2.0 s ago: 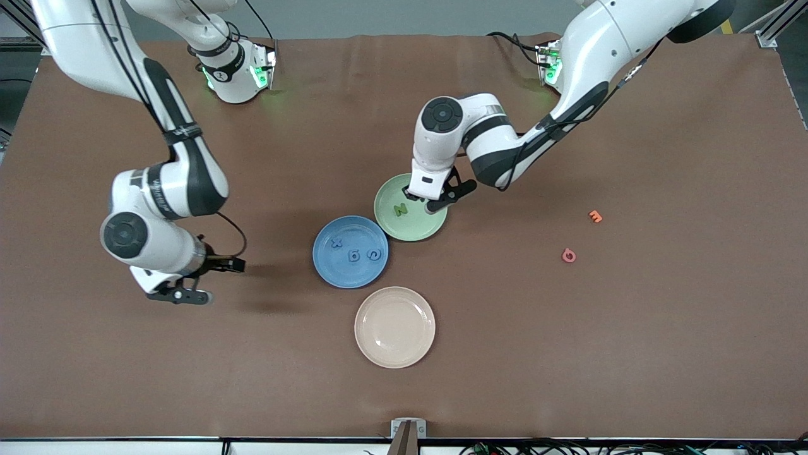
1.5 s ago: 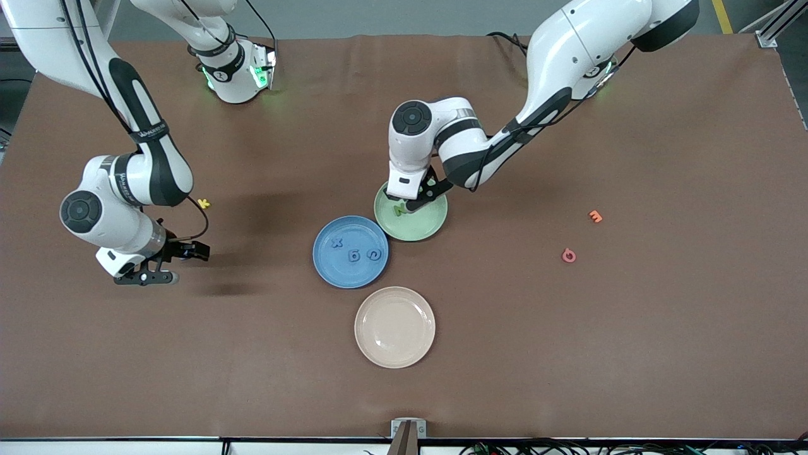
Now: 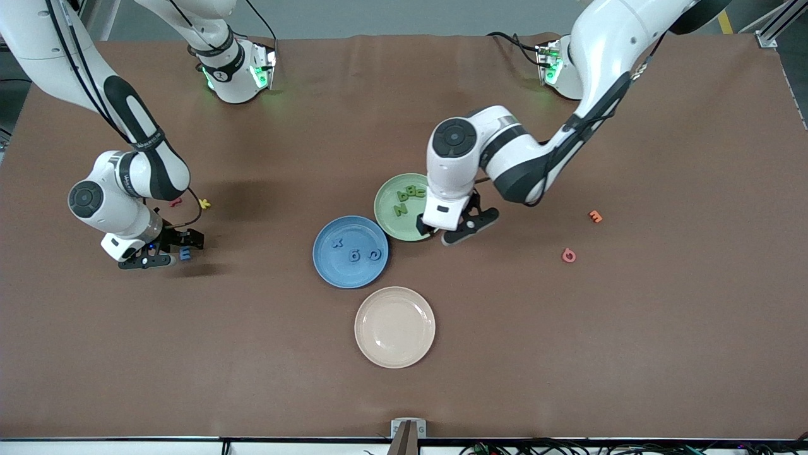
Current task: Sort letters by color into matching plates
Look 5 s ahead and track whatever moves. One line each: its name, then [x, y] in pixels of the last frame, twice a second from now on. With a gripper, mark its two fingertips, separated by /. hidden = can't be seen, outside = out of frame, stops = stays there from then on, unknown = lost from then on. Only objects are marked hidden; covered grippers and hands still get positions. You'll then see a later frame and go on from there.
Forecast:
blue letter E: [184, 253] [184, 253] [184, 253] [184, 253] [184, 253] hidden hidden hidden hidden [346, 227] [351, 231]
robot's left gripper: [430, 233]/[461, 216] [491, 249]/[527, 233] [557, 244]/[597, 230] [601, 232]/[645, 222] [640, 220]/[686, 214] [674, 181]/[723, 176] [676, 160]/[724, 156] [680, 156]/[730, 152] [693, 168]/[745, 165] [691, 178]/[743, 174] [694, 182]/[746, 178]
robot's right gripper: [170, 250]/[201, 246] [173, 250]/[200, 247] [175, 251]/[200, 248] [178, 252]/[197, 250] [181, 254]/[192, 252] [185, 254]/[194, 252] [233, 255]/[242, 255] [297, 235]/[305, 237] [333, 217]/[341, 220] [347, 219]/[355, 222] [352, 224]/[360, 228]

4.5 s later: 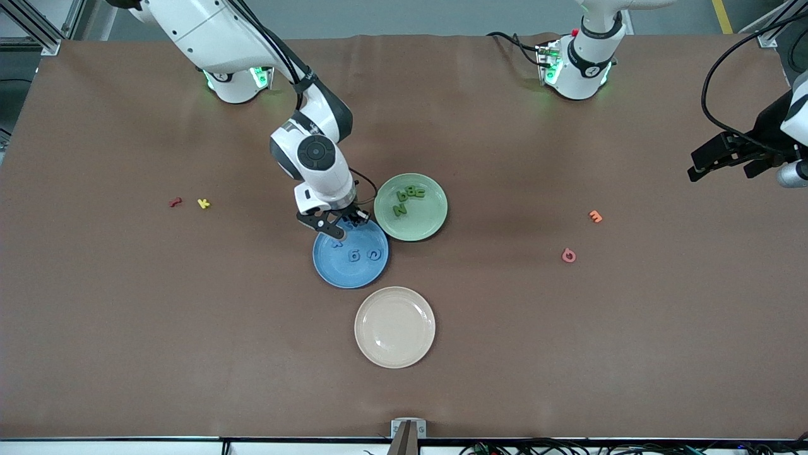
robot's right gripper: [348, 219]/[356, 223] [352, 224]/[360, 228] [352, 225]/[361, 228] [344, 226]/[358, 233] [331, 225]/[360, 240] [250, 233]/[289, 240] [120, 222]/[168, 222] [38, 203]/[89, 203] [28, 202]/[78, 203] [26, 180]/[77, 180] [23, 141]/[78, 142]

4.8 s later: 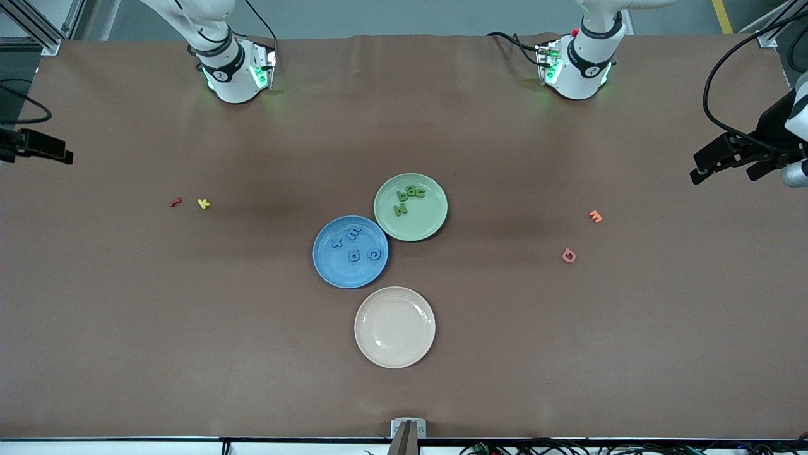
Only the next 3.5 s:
robot's right gripper: [20, 158]/[72, 159] [17, 128]/[69, 130] [31, 123]/[84, 123] [30, 122]/[82, 122] [26, 119]/[79, 120] [21, 128]/[75, 128] [14, 138]/[68, 138] [20, 136]/[73, 136]

